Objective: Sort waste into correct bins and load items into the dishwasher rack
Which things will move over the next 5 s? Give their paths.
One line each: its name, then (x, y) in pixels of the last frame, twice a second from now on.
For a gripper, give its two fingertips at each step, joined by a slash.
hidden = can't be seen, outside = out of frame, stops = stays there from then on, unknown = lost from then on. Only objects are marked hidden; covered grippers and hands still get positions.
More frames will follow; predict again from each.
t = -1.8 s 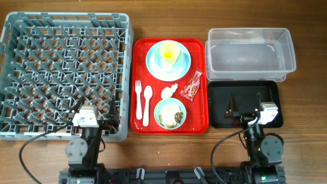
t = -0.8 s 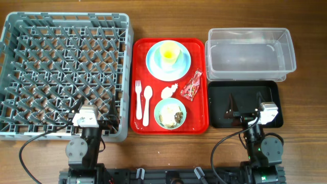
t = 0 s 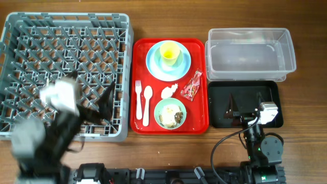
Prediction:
white plastic spoon: (147, 105) (147, 105) (147, 105) (147, 105) (147, 105) (147, 105) (147, 105) (148, 105) hidden hidden (121, 76)
mint green bowl: (170, 113) (170, 113) (170, 113) (170, 113) (171, 113) (175, 113) (178, 113) stops
rice and food scraps: (171, 116) (171, 116) (171, 116) (171, 116) (172, 116) (175, 116) (178, 116) stops
robot's left gripper: (78, 73)/(112, 83) (120, 73)/(120, 73) (144, 108)/(147, 108) (140, 103)/(153, 103) (144, 107)/(149, 107) (159, 111)/(159, 111) (145, 104)/(153, 104) (148, 100)/(149, 100) (120, 69)/(120, 69) (114, 65)/(114, 65) (122, 68)/(128, 69)

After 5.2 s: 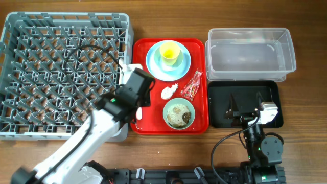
white plastic fork: (138, 100) (138, 100) (138, 100) (138, 100) hidden hidden hidden hidden hidden (114, 89) (114, 89)
robot's left gripper: (135, 90)/(140, 90) (137, 101)/(143, 100) (137, 100)/(142, 99) (138, 97)/(142, 96) (138, 98)/(141, 98) (142, 88)/(143, 88) (112, 74)/(112, 74) (112, 70)/(120, 70) (146, 89)/(156, 88) (160, 95)/(170, 94) (64, 83)/(81, 65)

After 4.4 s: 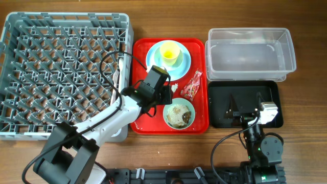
crumpled white napkin: (169, 91) (169, 91) (169, 91) (169, 91) (169, 92) hidden hidden hidden hidden (222, 60) (222, 60)
robot's left gripper: (163, 94)/(172, 93) (83, 71)/(98, 61) (55, 96)/(73, 72) stops
robot's right gripper: (231, 94)/(257, 93) (231, 94)/(257, 93) (231, 65)/(257, 71) (161, 87)/(176, 85) (159, 96)/(168, 94) (164, 75)/(165, 75) (230, 52)/(230, 52) (209, 62)/(226, 69) (185, 85)/(199, 90) (191, 96)/(199, 99) (185, 87)/(199, 93)

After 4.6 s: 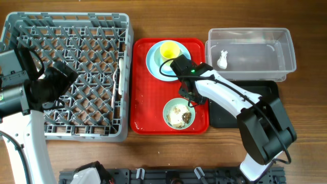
robot's right gripper: (190, 93)/(199, 97) (186, 89)/(198, 95) (194, 61)/(195, 61) (238, 42)/(259, 57) (152, 108)/(174, 104) (150, 137)/(164, 130) (164, 120)/(174, 115) (167, 123)/(173, 119) (169, 125)/(173, 122) (170, 125)/(173, 122) (170, 121)/(171, 121)

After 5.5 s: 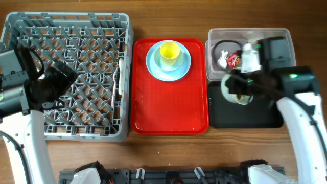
mint green bowl: (237, 88) (245, 96) (239, 88) (239, 85) (229, 87) (192, 98) (177, 107) stops
rice and food scraps: (239, 91) (250, 103) (245, 102) stops
robot's left gripper: (55, 96)/(73, 73) (55, 96)/(73, 73) (55, 96)/(73, 73) (55, 96)/(73, 72) (55, 96)/(73, 73) (55, 96)/(73, 72) (55, 96)/(73, 73) (55, 96)/(73, 73) (91, 74)/(97, 68) (150, 60)/(156, 59) (180, 43)/(186, 43)
robot's right gripper: (225, 84)/(226, 84) (245, 90)/(245, 90) (245, 79)/(245, 79) (247, 79)/(247, 79) (242, 80)/(242, 80) (178, 104)/(178, 104) (157, 106)/(173, 99) (210, 83)/(241, 80) (197, 89)/(226, 84) stops

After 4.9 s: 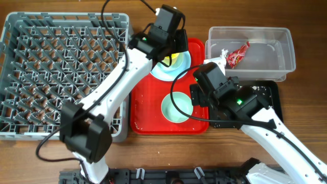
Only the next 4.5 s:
yellow cup: (170, 53) (170, 53) hidden (143, 18) (120, 31) (117, 32) (115, 36) (114, 44) hidden hidden
robot's left gripper: (178, 41)/(185, 40) (178, 52)/(182, 52) (177, 54)/(177, 54) (143, 14)/(143, 14) (113, 25)/(113, 25) (117, 29)/(117, 29) (105, 38)/(107, 33) (98, 24)/(98, 24) (120, 45)/(120, 45) (105, 32)/(114, 29)

